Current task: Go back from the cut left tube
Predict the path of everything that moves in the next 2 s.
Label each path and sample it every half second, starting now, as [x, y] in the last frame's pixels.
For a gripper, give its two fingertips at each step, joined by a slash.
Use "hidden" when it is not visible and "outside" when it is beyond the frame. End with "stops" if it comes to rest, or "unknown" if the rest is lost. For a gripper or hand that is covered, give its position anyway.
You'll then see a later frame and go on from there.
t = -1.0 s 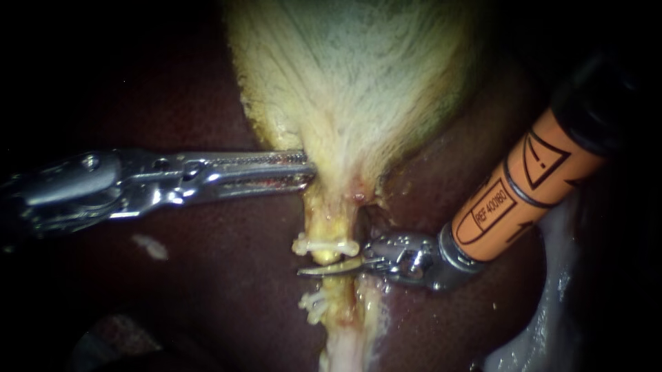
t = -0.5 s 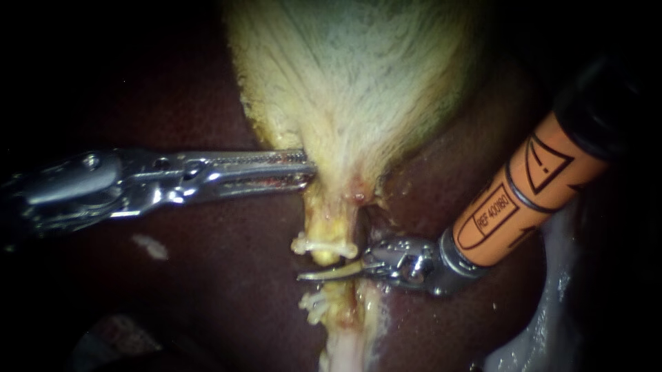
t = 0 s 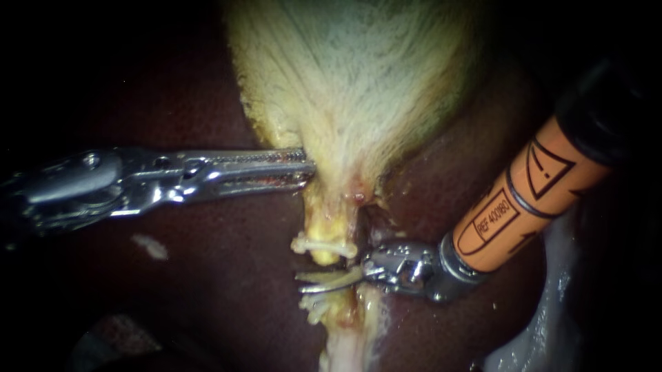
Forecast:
right gripper: [296, 275]/[299, 290] [312, 264]/[319, 302] [353, 257]/[363, 305] [402, 220]/[409, 277] [419, 209]/[425, 268]

